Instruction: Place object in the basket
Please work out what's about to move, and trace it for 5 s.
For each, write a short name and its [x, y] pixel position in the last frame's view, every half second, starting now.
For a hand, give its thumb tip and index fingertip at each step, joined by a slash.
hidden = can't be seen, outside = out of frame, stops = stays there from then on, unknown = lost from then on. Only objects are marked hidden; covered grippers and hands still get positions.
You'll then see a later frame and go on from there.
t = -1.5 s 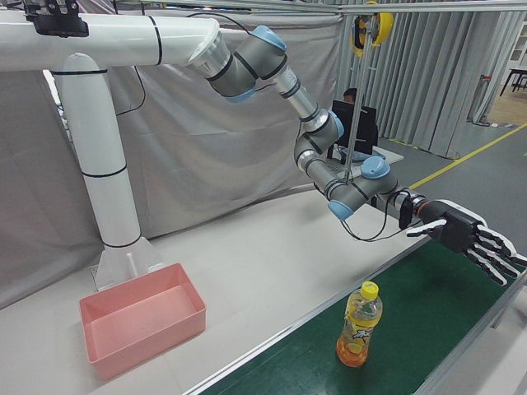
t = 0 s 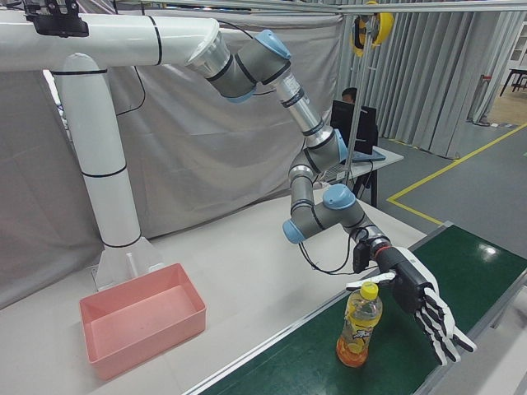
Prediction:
yellow-capped drink bottle: [359, 326] [361, 326] [363, 327] [357, 319] [349, 309] [293, 295] [221, 281] [187, 282] [162, 282] [166, 283] [170, 281]
five-fingered robot hand: [347, 286]/[474, 349] [347, 302]/[455, 361] [347, 319]/[436, 373] [340, 312]/[397, 354] [332, 299]/[351, 324] [285, 281]/[285, 310] [225, 262]/[211, 302] [185, 264]/[176, 300] [156, 265]/[149, 300] [161, 264]/[150, 306] [164, 251]/[155, 305]

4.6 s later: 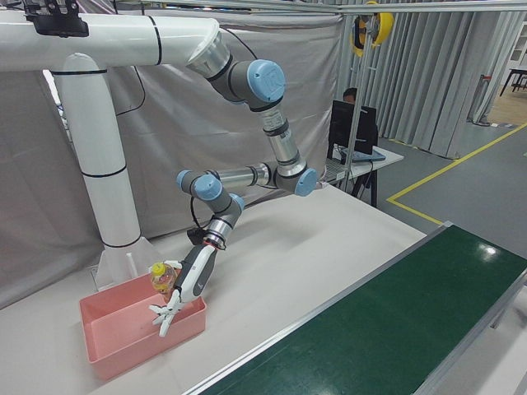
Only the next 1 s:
five-fingered robot hand: [162, 263]/[150, 307] [164, 247]/[157, 304] [166, 231]/[164, 301]

